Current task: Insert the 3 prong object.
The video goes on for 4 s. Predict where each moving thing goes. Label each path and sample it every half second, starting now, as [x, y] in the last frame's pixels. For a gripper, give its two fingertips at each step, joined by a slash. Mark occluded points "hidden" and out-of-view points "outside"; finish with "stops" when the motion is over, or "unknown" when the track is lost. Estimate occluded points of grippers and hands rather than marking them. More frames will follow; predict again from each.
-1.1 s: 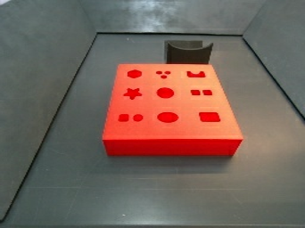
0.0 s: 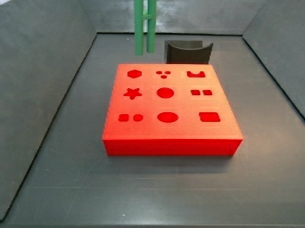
green three-prong peg: [145, 7] [160, 2] [168, 7] [173, 17] [173, 25] [170, 33] [167, 37] [165, 40] [164, 48]
robot gripper: outside outside outside [168, 3]/[186, 0] [167, 11]/[186, 7] [164, 20]/[183, 15] [160, 25]/[180, 20] [157, 28]/[177, 24] [156, 38]/[176, 34]

